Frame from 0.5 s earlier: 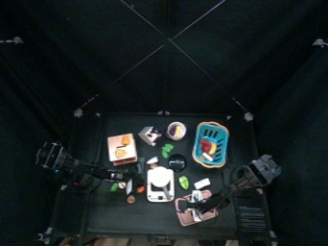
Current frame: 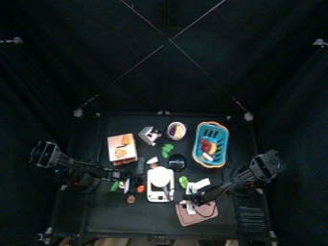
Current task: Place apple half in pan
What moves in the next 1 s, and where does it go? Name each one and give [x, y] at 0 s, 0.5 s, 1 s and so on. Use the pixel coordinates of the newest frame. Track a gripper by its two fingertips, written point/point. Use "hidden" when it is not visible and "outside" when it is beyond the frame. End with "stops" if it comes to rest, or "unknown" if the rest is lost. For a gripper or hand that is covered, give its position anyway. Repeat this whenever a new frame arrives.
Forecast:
apple half: [185, 204] [172, 186] [160, 179]
robot's left gripper: [146, 180]/[146, 185] [141, 171]/[141, 176] [138, 168]/[138, 173]
robot's right gripper: [181, 206]/[181, 194] [166, 185]/[169, 174] [157, 183]/[161, 173]

